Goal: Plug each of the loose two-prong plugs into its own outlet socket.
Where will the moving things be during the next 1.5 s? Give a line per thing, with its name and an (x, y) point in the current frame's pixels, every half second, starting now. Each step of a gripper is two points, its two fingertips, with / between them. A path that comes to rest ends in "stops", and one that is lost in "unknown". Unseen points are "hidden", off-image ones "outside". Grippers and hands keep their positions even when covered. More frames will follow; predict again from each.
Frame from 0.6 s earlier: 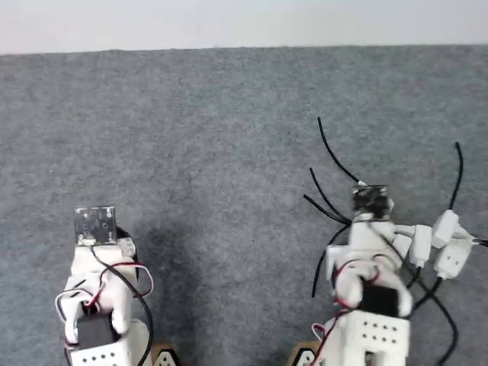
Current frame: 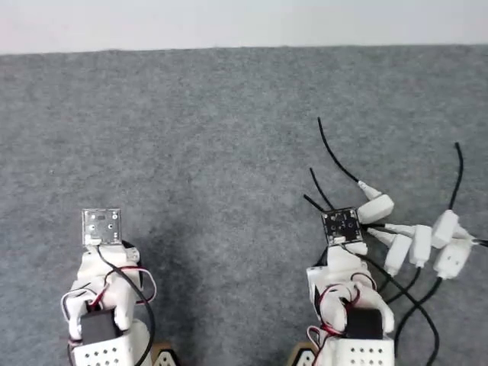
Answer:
left gripper: (118, 249)/(127, 246) (120, 259)/(129, 257) stops

